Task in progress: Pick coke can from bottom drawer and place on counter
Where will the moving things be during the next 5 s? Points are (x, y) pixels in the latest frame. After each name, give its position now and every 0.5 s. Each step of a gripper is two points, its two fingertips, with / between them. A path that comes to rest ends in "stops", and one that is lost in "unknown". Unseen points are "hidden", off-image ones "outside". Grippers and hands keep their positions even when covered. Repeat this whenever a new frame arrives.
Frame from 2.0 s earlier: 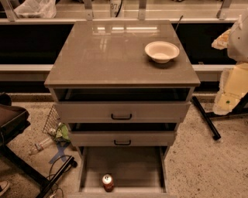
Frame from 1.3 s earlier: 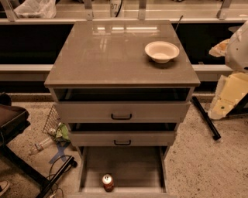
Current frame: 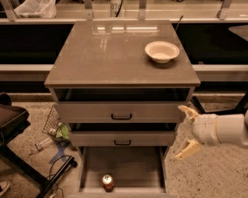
robot gripper with yellow fingers: (179, 107)/(175, 158) (175, 116)/(170, 164) (173, 121)/(167, 167) (169, 123)/(163, 168) (158, 128)/(151, 171) (148, 139)/(144, 179) (137, 149)/(137, 188) (134, 152)/(135, 189) (129, 151)/(129, 187) (124, 151)/(123, 186) (119, 153)/(119, 187)

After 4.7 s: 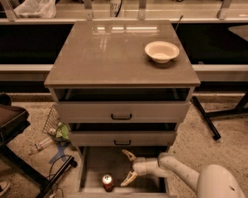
red coke can: (108, 183) (108, 183) (108, 183) (108, 183) (107, 180) (107, 181) (107, 181) (108, 176) (112, 167) (115, 161) (119, 153)
robot gripper with yellow fingers: (122, 151)/(121, 185) (117, 154)/(118, 188) (111, 158)/(114, 191) (106, 163)/(109, 191) (102, 171)/(103, 185) (101, 172)/(103, 186) (101, 172)/(103, 186) (103, 166)/(104, 181) (108, 155)/(107, 171) (112, 148)/(109, 165) (115, 138)/(112, 156)

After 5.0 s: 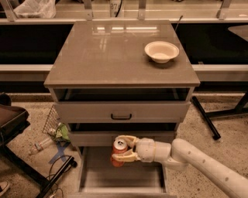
red coke can: (119, 153) (120, 149) (121, 143) (122, 129) (125, 101) (123, 71) (111, 43) (97, 26) (88, 29) (81, 36) (79, 38)
robot gripper with yellow fingers: (115, 138)/(112, 156) (117, 135)/(114, 153) (117, 128)/(113, 146) (118, 113)/(113, 131) (121, 84)/(115, 101) (120, 53)/(112, 69) (108, 24)/(99, 40) (95, 7)/(85, 22) (87, 13)/(77, 25) (81, 21)/(71, 32) (79, 23)/(69, 34)

